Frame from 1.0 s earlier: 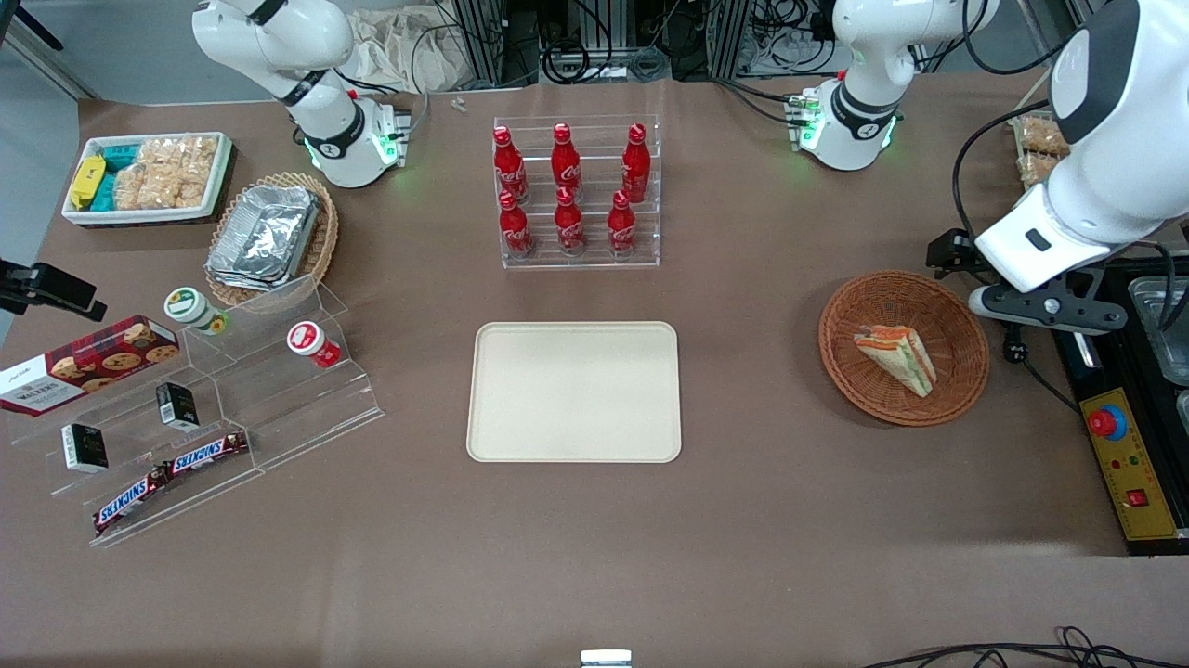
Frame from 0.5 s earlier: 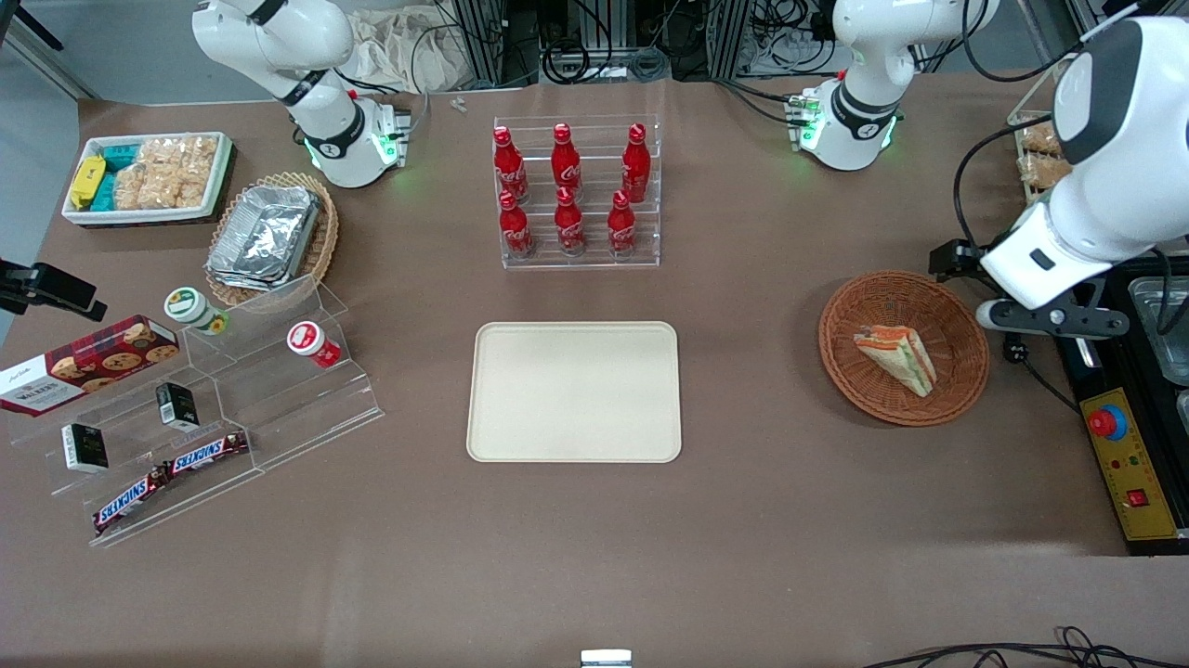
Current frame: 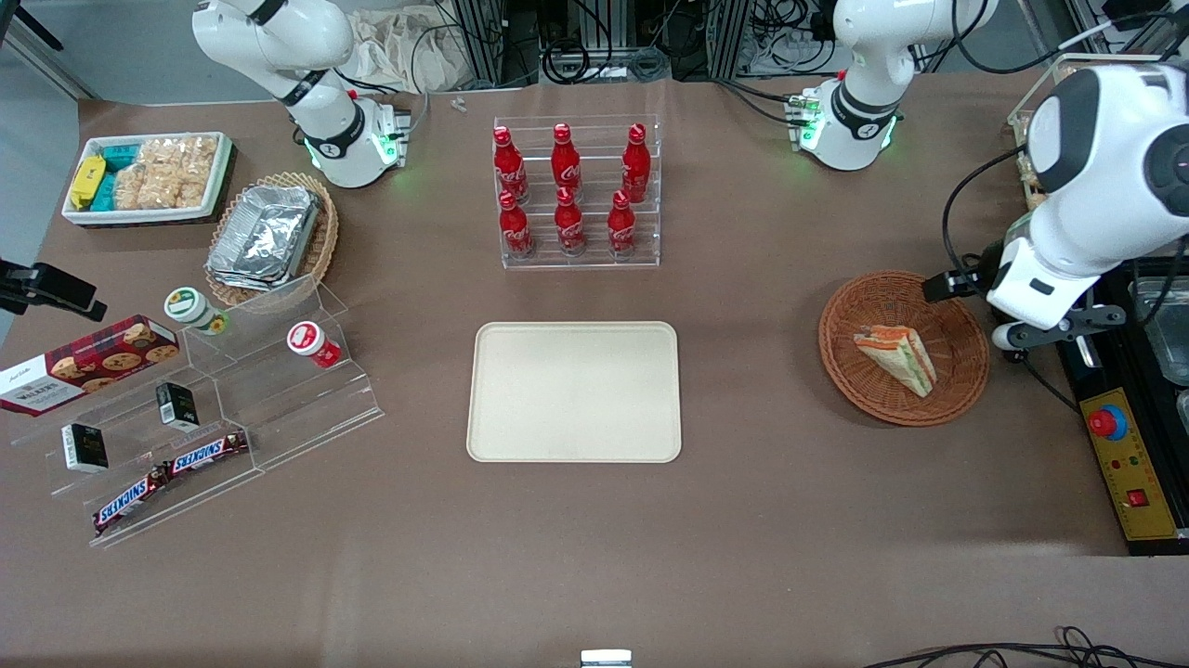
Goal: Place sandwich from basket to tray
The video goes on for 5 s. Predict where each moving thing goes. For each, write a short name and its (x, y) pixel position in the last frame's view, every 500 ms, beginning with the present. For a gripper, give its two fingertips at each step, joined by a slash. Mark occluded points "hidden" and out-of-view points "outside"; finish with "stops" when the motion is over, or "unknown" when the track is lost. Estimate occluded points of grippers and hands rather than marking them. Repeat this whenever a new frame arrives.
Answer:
triangular sandwich: (897, 356) (897, 356) (897, 356) (897, 356) (903, 353) (911, 349) (916, 345) (847, 339) (706, 350) hidden (646, 395)
gripper: (932, 307)/(994, 292) (918, 344)/(955, 307) (907, 363)/(928, 318) (912, 369)/(930, 323) (906, 367)/(922, 323) (909, 359)/(916, 337) (930, 345)/(934, 337) (885, 329)/(891, 321) (686, 322)/(695, 319) (651, 362)/(659, 360) (636, 384)/(660, 379)

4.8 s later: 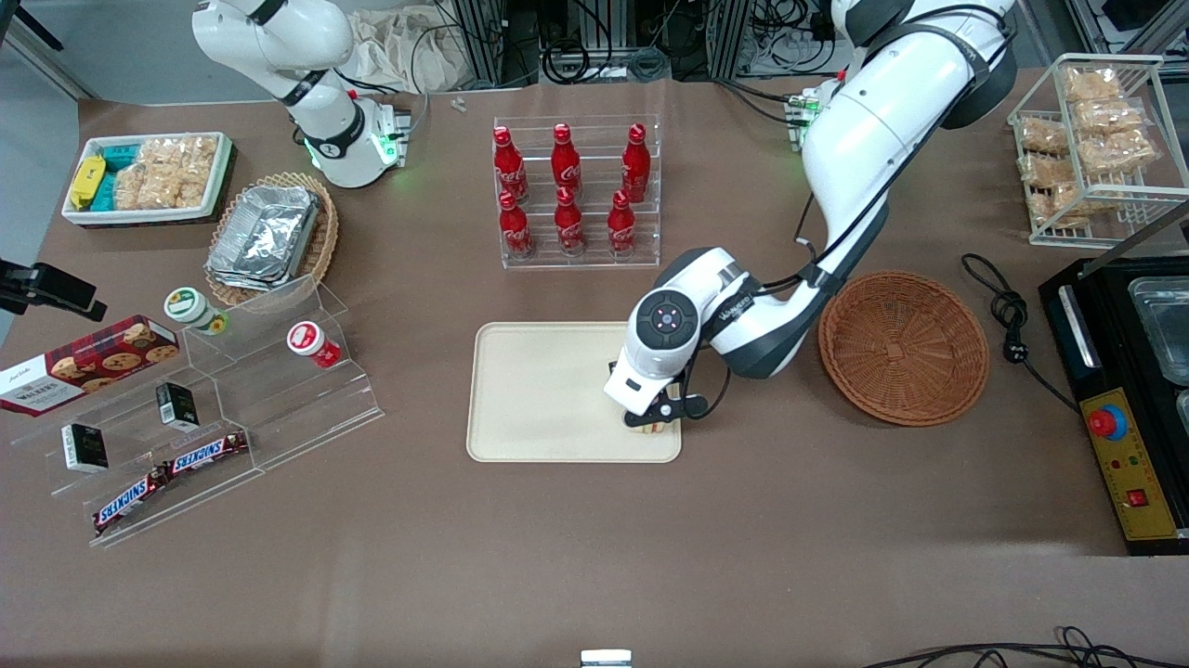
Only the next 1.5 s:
gripper: (642, 381)/(653, 378) (642, 397)/(688, 386) (738, 391)/(799, 380) (897, 325)/(966, 330)

